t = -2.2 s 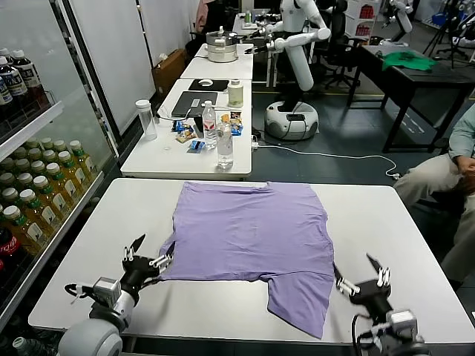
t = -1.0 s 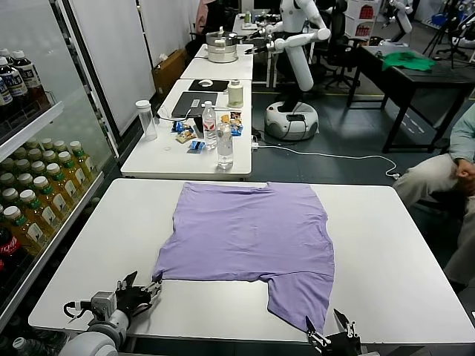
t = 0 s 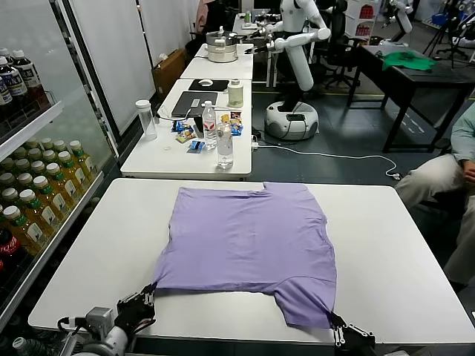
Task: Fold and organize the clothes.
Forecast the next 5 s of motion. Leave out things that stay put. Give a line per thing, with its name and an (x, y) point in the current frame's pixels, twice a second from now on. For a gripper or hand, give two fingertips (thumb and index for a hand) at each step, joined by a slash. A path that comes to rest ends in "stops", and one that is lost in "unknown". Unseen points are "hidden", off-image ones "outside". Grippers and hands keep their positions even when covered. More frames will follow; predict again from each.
purple T-shirt: (252, 245) (249, 247) (247, 245) (245, 238) (244, 236) (244, 236) (245, 236) (245, 237) (245, 240) (247, 255) (247, 266)
robot's left gripper: (152, 278)/(154, 278) (145, 291)/(147, 291) (155, 256)/(157, 256) (159, 241)/(160, 241) (157, 239)/(158, 239) (142, 231)/(156, 232) (139, 252)/(166, 253) (146, 262)/(162, 262) (154, 265)/(156, 265) (147, 284)/(148, 284) (137, 286)/(146, 288)
robot's right gripper: (337, 303)/(335, 304) (336, 290)/(334, 290) (324, 253)/(322, 254) (318, 235)/(316, 236) (319, 230)/(317, 230) (335, 225)/(316, 229) (347, 254)/(317, 258) (333, 261)/(319, 263) (334, 263)/(331, 263) (345, 293)/(342, 293) (357, 282)/(342, 285)

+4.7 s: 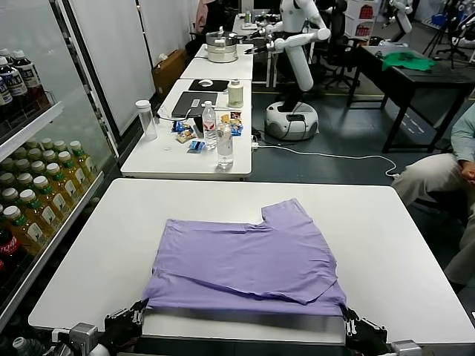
purple T-shirt: (248, 263) (247, 268) (247, 268) (247, 268) (247, 268) (247, 268) (246, 268) (244, 267) (242, 267) (240, 272) (240, 277)
hand on the left: (473, 167)/(472, 177) (474, 164)/(474, 174) outside outside outside outside outside outside outside (474, 144)/(474, 152) (474, 148)/(474, 156)
robot's left gripper: (144, 293)/(145, 293) (134, 273)/(151, 276) (135, 231)/(163, 237) (142, 212)/(166, 217) (146, 209)/(169, 214) (146, 210)/(168, 215) (154, 210)/(171, 214) (164, 213)/(168, 214) (159, 209)/(160, 209) (156, 221)/(157, 221) (157, 228)/(158, 228)
robot's right gripper: (349, 296)/(345, 297) (359, 259)/(335, 263) (338, 203)/(309, 206) (320, 181)/(295, 181) (313, 184)/(289, 184) (307, 187)/(284, 188) (302, 190)/(287, 190) (294, 189)/(292, 189) (300, 185)/(299, 185) (312, 205)/(310, 205) (320, 218)/(318, 218)

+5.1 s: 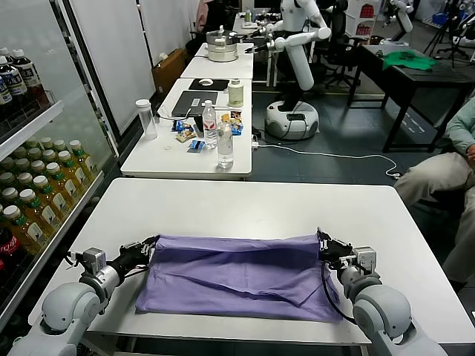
purple T-shirt: (240, 278) (240, 280) (240, 281) (240, 281) (240, 281) (224, 279) (197, 275) (170, 271) (185, 269) (201, 269) (205, 271)
hand on the left: (474, 149)/(474, 157) (474, 149)/(473, 157) (474, 149)/(473, 157) (474, 149)/(473, 158) (474, 147)/(473, 154) (473, 143)/(473, 151) (473, 141)/(472, 150) (472, 138)/(471, 148) (473, 140)/(473, 149) stops
robot's left gripper: (157, 229)/(158, 230) (149, 240)/(155, 242) (141, 237)/(163, 242) (137, 249)/(166, 249) (137, 256)/(164, 254) (150, 258)/(160, 257) (147, 252)/(149, 252) (83, 232)/(85, 232) (131, 222)/(133, 222) (192, 224)/(194, 224) (222, 228)/(224, 228)
robot's right gripper: (321, 220)/(318, 221) (327, 232)/(317, 234) (340, 236)/(312, 240) (338, 238)/(308, 243) (335, 241)/(305, 246) (334, 242)/(304, 247) (336, 241)/(306, 246) (343, 231)/(312, 235) (355, 220)/(323, 225) (369, 215)/(335, 219) (380, 213)/(346, 216)

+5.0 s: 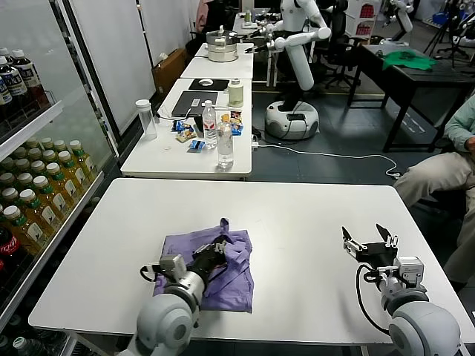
purple T-shirt: (205, 271) (205, 271) (205, 271) (206, 271) (196, 271) (158, 268) (177, 271) (197, 275) (205, 277) (205, 277) (217, 271)
hand on the left: (474, 142)/(474, 151) (474, 143)/(474, 152) (474, 143)/(474, 152) (474, 144)/(474, 152) outside (473, 150)/(473, 159) (471, 154)/(470, 163) (470, 158)/(468, 166) (464, 157)/(460, 166) (455, 154)/(448, 164) (451, 157)/(445, 167)
hand on the right: outside outside outside outside outside outside outside (469, 166)/(468, 173) (462, 164)/(461, 172) (453, 160)/(451, 168) (449, 169)/(447, 177)
robot's left gripper: (222, 228)/(224, 228) (206, 221)/(225, 219) (149, 250)/(177, 245) (150, 256)/(172, 253) (165, 254)/(170, 254) (98, 227)/(100, 227) (122, 217)/(124, 217) (219, 227)/(229, 228) (148, 203)/(178, 205) (119, 204)/(155, 206) (117, 209)/(152, 211)
robot's right gripper: (380, 213)/(346, 216) (379, 211)/(345, 214) (376, 214)/(342, 216) (374, 215)/(340, 217) (373, 215)/(339, 218) (375, 213)/(341, 215) (379, 214)/(344, 217) (379, 213)/(345, 216) (349, 219)/(317, 222) (281, 242)/(253, 246) (261, 244)/(245, 244)

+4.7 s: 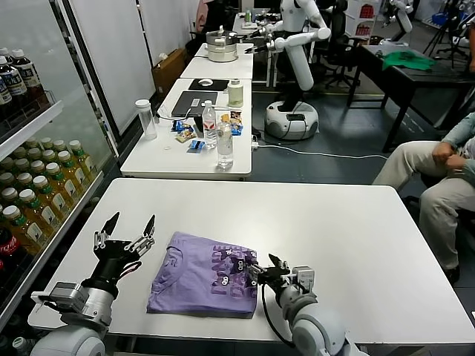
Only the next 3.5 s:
purple T-shirt: (205, 277) (225, 268) (245, 259) (267, 255) stops
hand on the left: (451, 152)/(443, 162) (452, 160)/(446, 170) (452, 168)/(448, 179) (445, 181)/(440, 190) (446, 185)/(440, 196) (451, 188)/(445, 198) (455, 189)/(449, 200) (456, 190)/(450, 200)
hand on the right: (450, 158)/(447, 166) (448, 177)/(446, 185) (447, 195)/(446, 204) (442, 206)/(443, 214) (446, 191)/(445, 200) (452, 190)/(448, 200) (456, 191)/(452, 202) (457, 191)/(453, 202)
robot's left gripper: (119, 205)/(154, 208) (117, 212)/(152, 214) (118, 216)/(152, 217) (129, 217)/(162, 219) (136, 213)/(170, 216) (134, 204)/(168, 209) (141, 194)/(175, 202) (143, 191)/(175, 199)
robot's right gripper: (271, 243)/(246, 245) (255, 244)/(246, 244) (270, 217)/(268, 217) (308, 215)/(303, 216) (350, 208)/(328, 212) (373, 193)/(342, 200) (391, 189)/(358, 197) (392, 184)/(358, 193)

